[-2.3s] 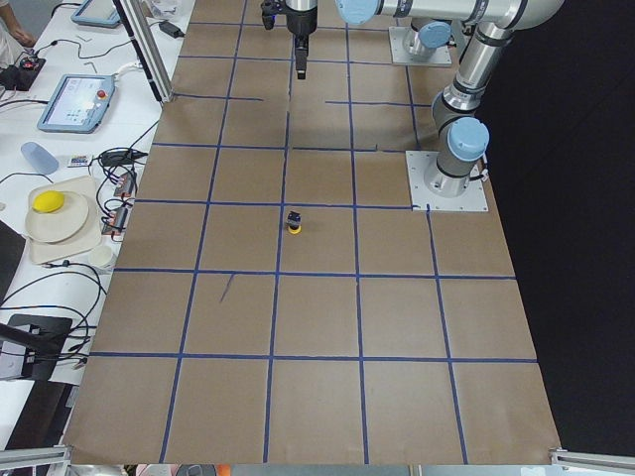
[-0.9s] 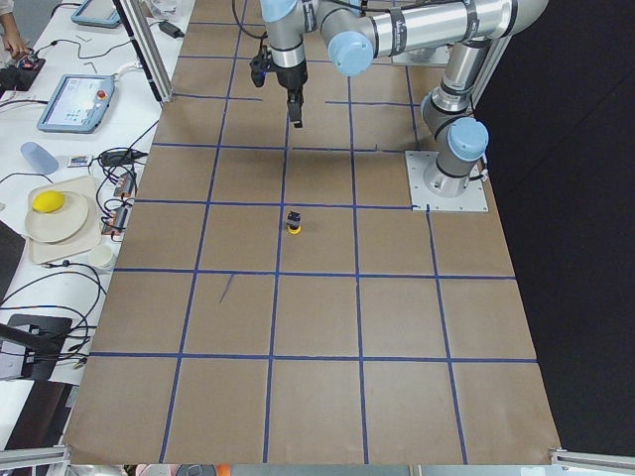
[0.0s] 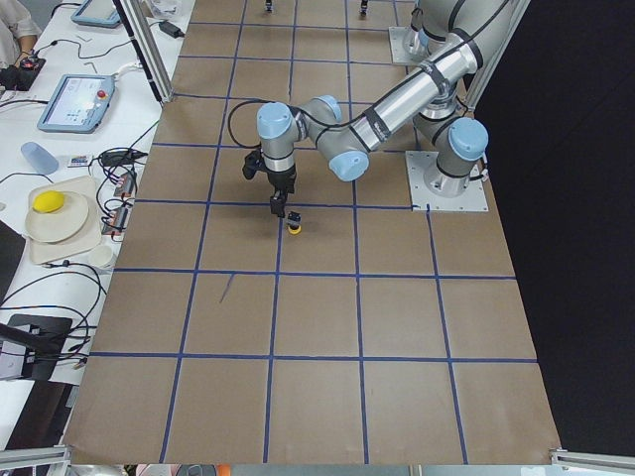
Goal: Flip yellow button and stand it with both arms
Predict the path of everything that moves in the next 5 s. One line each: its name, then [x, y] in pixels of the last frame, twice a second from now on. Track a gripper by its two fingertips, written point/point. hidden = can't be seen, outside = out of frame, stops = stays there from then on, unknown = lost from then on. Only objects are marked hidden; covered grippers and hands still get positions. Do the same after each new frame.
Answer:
yellow push button with black body: [294, 222] [294, 222] [294, 222] [294, 219] [292, 190] [291, 161] hidden hidden hidden hidden hidden
robot gripper: [281, 217]/[275, 211] [286, 227]/[289, 217] [288, 230]/[294, 220] [289, 224]/[293, 217] [287, 196]/[292, 189] [285, 167]/[290, 162] [295, 106]/[300, 104] outside outside outside outside

